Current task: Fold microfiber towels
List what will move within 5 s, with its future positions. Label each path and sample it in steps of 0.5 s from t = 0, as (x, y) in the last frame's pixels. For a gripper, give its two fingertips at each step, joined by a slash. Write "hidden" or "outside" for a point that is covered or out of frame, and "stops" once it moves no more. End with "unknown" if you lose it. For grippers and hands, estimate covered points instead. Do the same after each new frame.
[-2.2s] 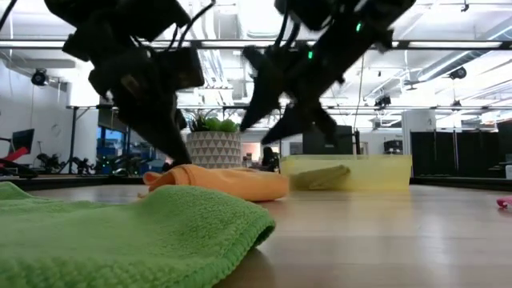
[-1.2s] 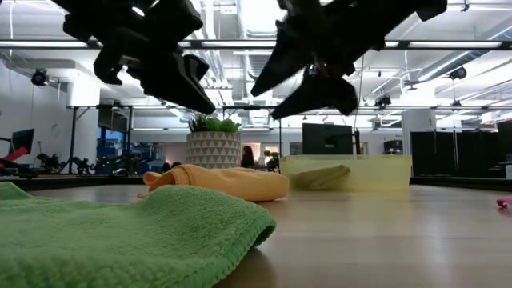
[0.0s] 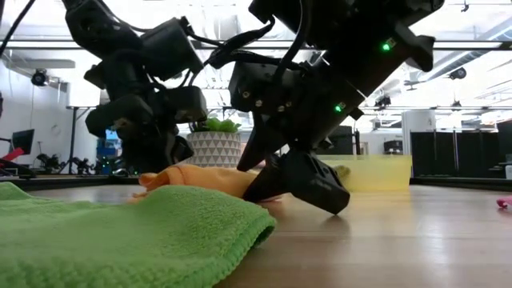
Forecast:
orange microfiber towel: (211, 185) (199, 181) (253, 126) (295, 127) (329, 142) (347, 162) (356, 172) stops
robot's left gripper: (173, 200)/(173, 200) (178, 184)/(178, 184) (166, 119)/(166, 119) (175, 104)/(175, 104) (179, 128)/(179, 128) (183, 126)/(183, 126) stops
robot's right gripper: (251, 215)/(245, 186) (243, 209)/(242, 207) (272, 114)/(272, 114) (316, 98)/(316, 98) (338, 133)/(339, 133) (355, 145)/(355, 145) (365, 178)/(366, 176) (348, 148)/(353, 147) (344, 169)/(344, 169) (324, 169)/(324, 169) (360, 160)/(360, 160)

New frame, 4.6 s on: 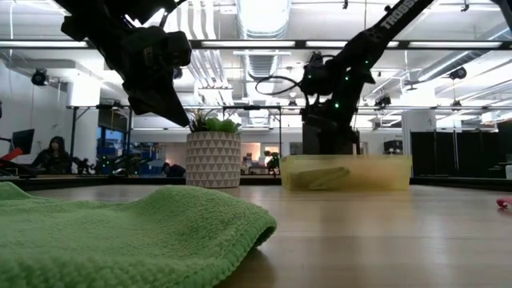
robot's right gripper: (322, 165)/(322, 165) (357, 162)/(357, 162) (357, 154)/(357, 154) (366, 176)/(366, 176) (353, 169)/(353, 169) (354, 162)/(354, 162) (346, 168)/(347, 168) (329, 168)/(329, 168) (324, 164)/(324, 164) (337, 160)/(337, 160) (327, 91)/(327, 91)

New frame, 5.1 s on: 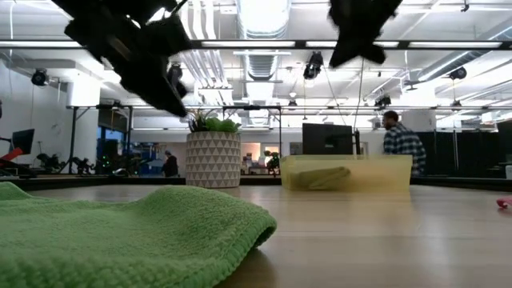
green microfiber towel: (92, 232) (96, 232) (156, 229) (171, 221) (177, 219) (178, 220) stops
robot's left gripper: (184, 117)/(184, 117) (49, 152)/(49, 152) (167, 231)/(167, 231) (225, 143)/(225, 143) (154, 168)/(154, 168) (148, 170)/(148, 170) (149, 169)/(149, 169) (145, 174)/(145, 174) stops
robot's right gripper: (331, 69)/(331, 69) (369, 41)/(369, 41) (347, 46)/(347, 46) (328, 145)/(328, 145) (311, 188)/(322, 193) (284, 156)/(284, 156) (318, 134)/(310, 140) (287, 155)/(293, 160) (304, 181)/(307, 187) (310, 161)/(305, 174) (296, 149)/(294, 159)

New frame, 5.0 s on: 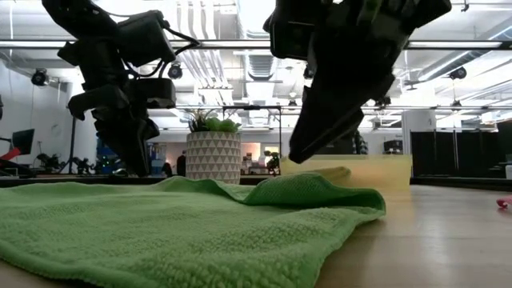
green microfiber towel: (180, 223) (180, 223) (177, 224) (179, 221) (193, 213) (222, 209) stops
robot's left gripper: (144, 174)/(144, 174) (144, 174)/(144, 174) (144, 174)/(144, 174) (144, 174)/(144, 174) (145, 174)/(145, 174) (131, 167)/(131, 167) (126, 192)/(126, 192) (171, 178)/(171, 178) (190, 164)/(190, 164) (208, 182)/(208, 182) (226, 173)/(227, 171)
robot's right gripper: (296, 149)/(294, 159) (292, 166)/(294, 170) (294, 198)/(297, 201) (294, 158)/(294, 158) (358, 178)/(358, 178) (359, 174)/(361, 173) (339, 166)/(342, 171) (354, 210)/(355, 210) (350, 209)/(351, 209) (352, 209)/(352, 210) (357, 211)/(358, 211)

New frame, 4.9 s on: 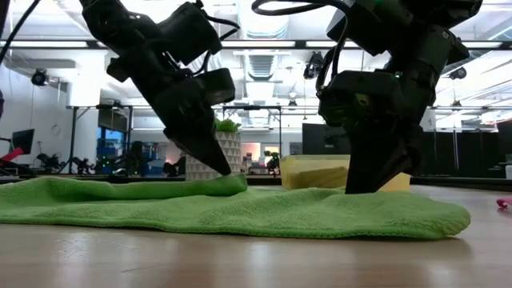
green microfiber towel: (223, 207) (224, 207) (224, 207) (227, 207) (226, 205) (222, 204) (220, 204) (207, 200) (200, 200) (195, 201) (190, 202)
robot's left gripper: (226, 172)/(226, 171) (223, 181)/(225, 177) (219, 188)/(219, 188) (156, 168)/(156, 168) (130, 175)/(130, 175) (134, 154)/(136, 157) (112, 195)/(110, 195) (106, 178)/(106, 178) (87, 174)/(87, 174) (103, 193)/(98, 192) (106, 183)/(91, 180)
robot's right gripper: (356, 211)/(357, 211) (358, 211)/(359, 212) (358, 211)/(359, 212) (378, 218)/(378, 219) (379, 219)/(379, 219) (357, 179)/(357, 179) (347, 201)/(348, 201) (352, 177)/(353, 177) (348, 155)/(348, 155) (331, 153)/(332, 154) (325, 128)/(325, 129)

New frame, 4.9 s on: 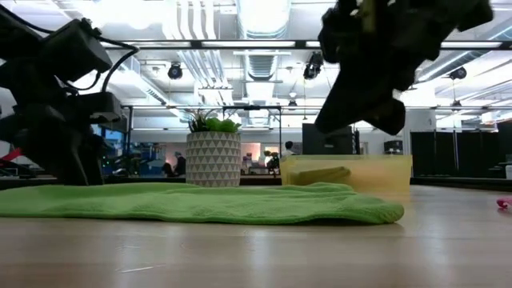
green microfiber towel: (190, 202) (190, 202) (190, 202) (185, 204) (185, 205) (185, 205) (192, 186) (204, 180) (213, 179) (210, 190) (207, 192)
robot's left gripper: (101, 191)/(86, 190) (117, 155)/(100, 143) outside outside outside outside outside outside (51, 136)/(51, 136) (73, 157)/(73, 157) (85, 160)/(85, 160)
robot's right gripper: (319, 130)/(320, 132) (342, 125)/(342, 127) (375, 162)/(374, 163) (381, 162)/(380, 163) (387, 132)/(367, 138) (397, 244)/(361, 227) (426, 186)/(426, 185) (456, 120)/(456, 121) (394, 145)/(394, 145) (368, 161)/(368, 161) (361, 168)/(361, 168)

